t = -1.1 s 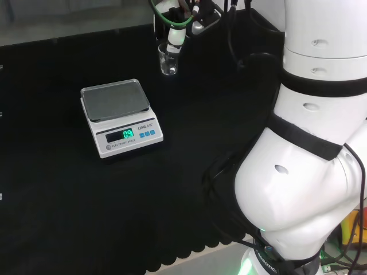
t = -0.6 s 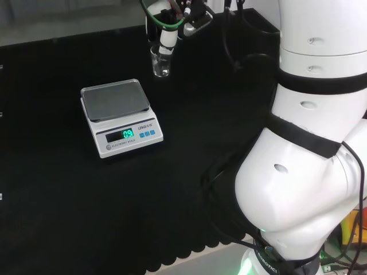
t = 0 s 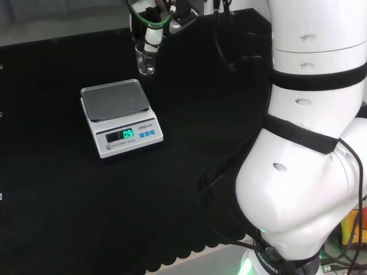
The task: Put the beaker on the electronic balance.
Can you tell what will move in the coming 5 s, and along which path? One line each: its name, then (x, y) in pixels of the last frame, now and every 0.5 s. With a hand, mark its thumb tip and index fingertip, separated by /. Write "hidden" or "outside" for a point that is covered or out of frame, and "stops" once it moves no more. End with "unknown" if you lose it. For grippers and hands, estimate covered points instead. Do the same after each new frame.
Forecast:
clear glass beaker: (146, 58) (126, 62) (111, 73) (109, 90) (111, 90) (114, 87) stops
robot hand: (149, 56)/(139, 45) (130, 60)/(118, 49) (115, 70)/(103, 60) (112, 87)/(101, 76) (114, 88)/(103, 77) (116, 87)/(107, 74) (115, 87)/(106, 75) (114, 88)/(106, 75) (111, 88)/(107, 74) (108, 88)/(107, 73) (107, 88)/(107, 72)

